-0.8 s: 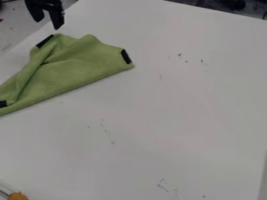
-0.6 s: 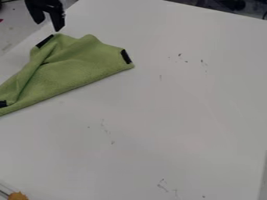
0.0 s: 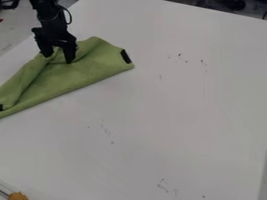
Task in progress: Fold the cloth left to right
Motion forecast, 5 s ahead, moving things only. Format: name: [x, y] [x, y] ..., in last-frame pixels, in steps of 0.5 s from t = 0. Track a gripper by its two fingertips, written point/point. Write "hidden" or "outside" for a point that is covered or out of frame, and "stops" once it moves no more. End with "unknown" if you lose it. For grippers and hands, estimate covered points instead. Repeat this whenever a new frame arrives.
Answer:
green cloth: [62, 72] [62, 72] [62, 72] [62, 72] [62, 72] [61, 70] [56, 65] [65, 68] [82, 82] [95, 94] [100, 97]
black robot gripper: [47, 57]/[68, 63] [47, 41]/[69, 50] [50, 39]/[73, 48] [58, 54]/[81, 62] [63, 63]/[85, 70] [67, 63]/[80, 69] [65, 53]/[71, 56] [75, 44]/[81, 46] [95, 50]/[102, 52] [109, 56]/[120, 58] [100, 50]/[125, 54]

